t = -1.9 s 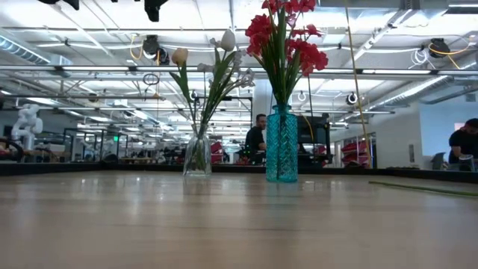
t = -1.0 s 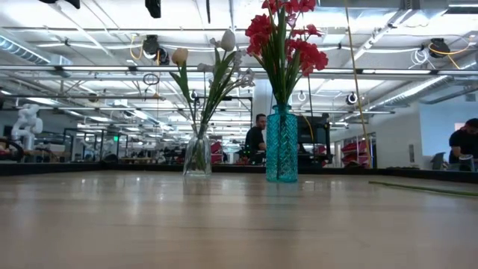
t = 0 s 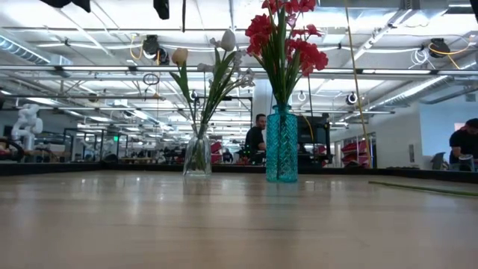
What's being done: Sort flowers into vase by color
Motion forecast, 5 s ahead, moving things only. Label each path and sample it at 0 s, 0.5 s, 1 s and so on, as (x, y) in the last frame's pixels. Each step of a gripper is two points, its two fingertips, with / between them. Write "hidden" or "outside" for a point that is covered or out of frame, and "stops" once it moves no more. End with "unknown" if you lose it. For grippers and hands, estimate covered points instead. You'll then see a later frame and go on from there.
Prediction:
white flower stem: (184, 15) (183, 15) (185, 16) (188, 19) (196, 23) (209, 34) (199, 46) (196, 55) (195, 55) (187, 59) (188, 66)
clear glass vase: (198, 154) (198, 154) (198, 154) (198, 154) (198, 154) (197, 154) (195, 154) (188, 154) stops
robot's left gripper: outside outside outside outside (203, 34)/(203, 33) (218, 54)/(218, 54) (206, 70)/(206, 70) (201, 81)/(202, 79) (201, 79)/(202, 77) (196, 85)/(197, 83) (190, 98)/(193, 89)
robot's right gripper: outside outside outside outside (357, 3)/(357, 4) (368, 3)/(368, 3) (366, 2)/(366, 2) outside outside stops

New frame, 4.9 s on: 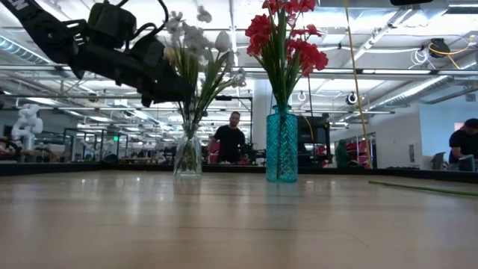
red flower stem: (427, 189) (427, 189) (427, 189) (427, 189) (427, 189) (427, 189) (426, 189) (437, 176) (429, 136) (361, 88) (331, 62)
robot's left gripper: (191, 97)/(194, 89) (174, 96)/(177, 88) (156, 98)/(157, 88) (142, 91)/(141, 74) (141, 80)/(135, 58) (139, 86)/(135, 65) (141, 91)/(137, 73) (141, 91)/(137, 73) (150, 86)/(152, 70) (159, 71)/(161, 59) (159, 70)/(161, 60)
robot's right gripper: outside (347, 2)/(347, 2) (399, 38)/(399, 38) (411, 79)/(410, 79) (475, 126)/(449, 131) outside outside outside (402, 117)/(402, 117) (340, 9)/(340, 9) outside

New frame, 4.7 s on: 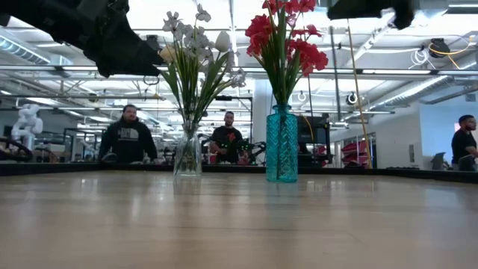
red flower stem: (335, 69) (328, 57) (322, 46) (316, 41) (310, 45) (302, 51) (294, 53) (287, 46) (276, 44) (268, 47) (273, 51)
robot's right gripper: (331, 16)/(331, 16) outside outside outside outside (318, 6)/(318, 6) (313, 11)/(313, 11) (294, 13)/(294, 13) (282, 36)/(282, 36) (275, 60)/(275, 60) (274, 65)/(274, 65)

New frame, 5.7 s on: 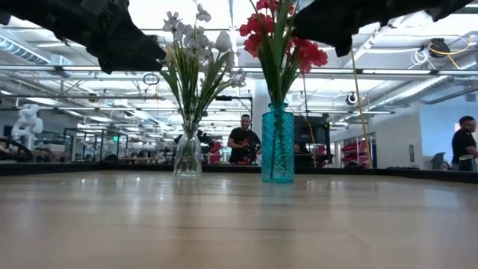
robot's left gripper: (162, 65)/(164, 53) (162, 65)/(164, 53) (160, 57)/(159, 45) (142, 55)/(133, 45) (123, 43)/(108, 26) (125, 65)/(113, 50) (126, 76)/(114, 63) stops
robot's right gripper: (288, 25)/(290, 34) (322, 2)/(321, 11) (336, 29)/(336, 30) (346, 49)/(346, 49) (346, 49)/(346, 49) (346, 49)/(346, 49) (346, 49)/(346, 49) (352, 58)/(352, 58) (352, 85)/(352, 85) (372, 96)/(372, 96) (381, 85)/(381, 85)

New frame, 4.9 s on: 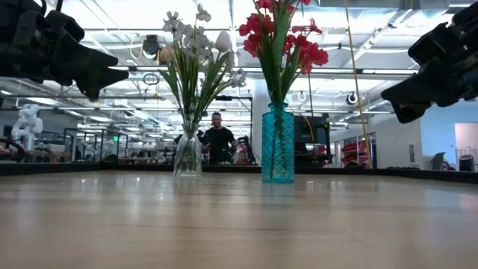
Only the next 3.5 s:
robot's right gripper: (382, 94)/(382, 94) (381, 62)/(381, 62) stops

